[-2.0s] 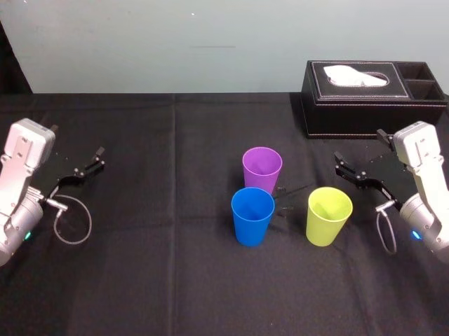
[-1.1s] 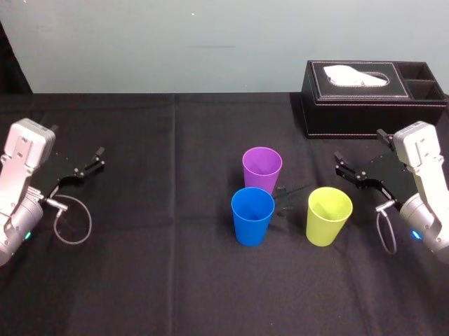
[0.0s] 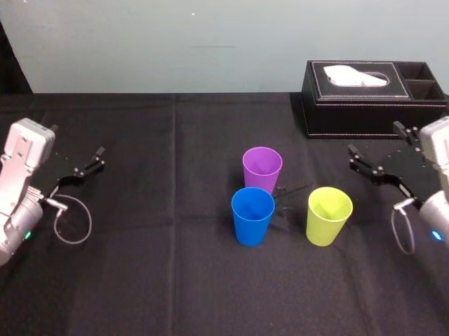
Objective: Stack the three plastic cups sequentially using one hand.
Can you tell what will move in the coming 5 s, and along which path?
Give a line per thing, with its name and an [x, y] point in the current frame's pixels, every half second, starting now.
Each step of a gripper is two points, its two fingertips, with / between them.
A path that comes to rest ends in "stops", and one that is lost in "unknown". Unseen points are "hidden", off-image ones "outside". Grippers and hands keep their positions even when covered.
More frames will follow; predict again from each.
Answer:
lime green plastic cup: [328, 216] [328, 216] [328, 216] [328, 216] [328, 216] [328, 216] [328, 216] [328, 216] [328, 215] [327, 215] [330, 202]
robot's right gripper: [351, 146]/[393, 126] [365, 204]/[404, 182] [352, 248]/[389, 223] [328, 248]/[364, 225] [316, 241]/[353, 219] [309, 230]/[346, 211] [303, 224]/[339, 206] [296, 222]/[332, 204] [298, 221]/[331, 205] [302, 219]/[327, 206] [303, 207]/[329, 194]

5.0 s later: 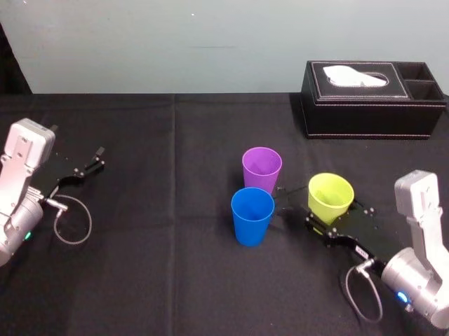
lime green plastic cup: [330, 202] [316, 173] [302, 156] [289, 139] [278, 130] [269, 133] [265, 137] [264, 145] [262, 155] [262, 162] [262, 168]
robot's right gripper: [303, 207]/[329, 194] [289, 179]/[314, 165] [281, 150]/[306, 136] [263, 142]/[287, 128] [251, 133]/[275, 119] [241, 137]/[265, 122] [242, 144]/[264, 129] [242, 148]/[264, 134] [240, 149]/[265, 133] [238, 151]/[270, 131] [242, 144]/[275, 122]

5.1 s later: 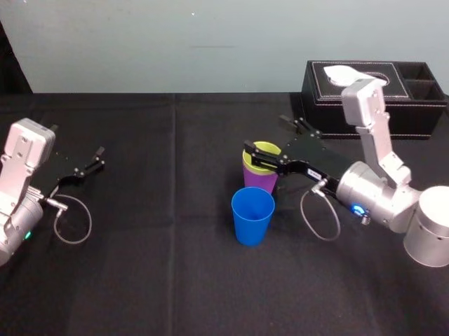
robot's right gripper: [246, 144]/[278, 121] [277, 177]/[309, 153] [287, 222]/[318, 196] [272, 239]/[301, 211] [258, 243]/[287, 215] [251, 240]/[280, 212] [243, 238]/[272, 210] [234, 235]/[263, 207] [227, 230]/[256, 202] [224, 227]/[253, 199] [226, 225]/[250, 201]

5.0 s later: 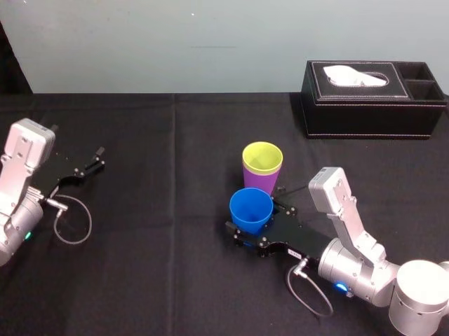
blue plastic cup: [250, 216] [253, 207] [255, 182] [258, 154] [260, 125] [262, 131] [263, 137] [263, 147] [263, 162] stops
robot's right gripper: [226, 225]/[250, 201] [230, 217]/[251, 197] [223, 183]/[246, 162] [230, 139]/[255, 121] [236, 129]/[260, 113] [238, 134]/[262, 118] [240, 141]/[263, 125] [240, 143]/[264, 127] [237, 146]/[269, 124] [252, 134]/[287, 114] [303, 132]/[343, 121]

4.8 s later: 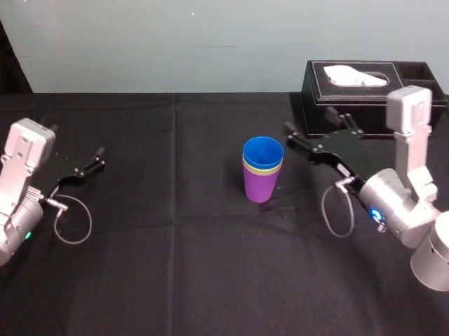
robot's right gripper: [286, 125]/[324, 112] [320, 149]/[361, 142] [323, 161]/[363, 155] stops

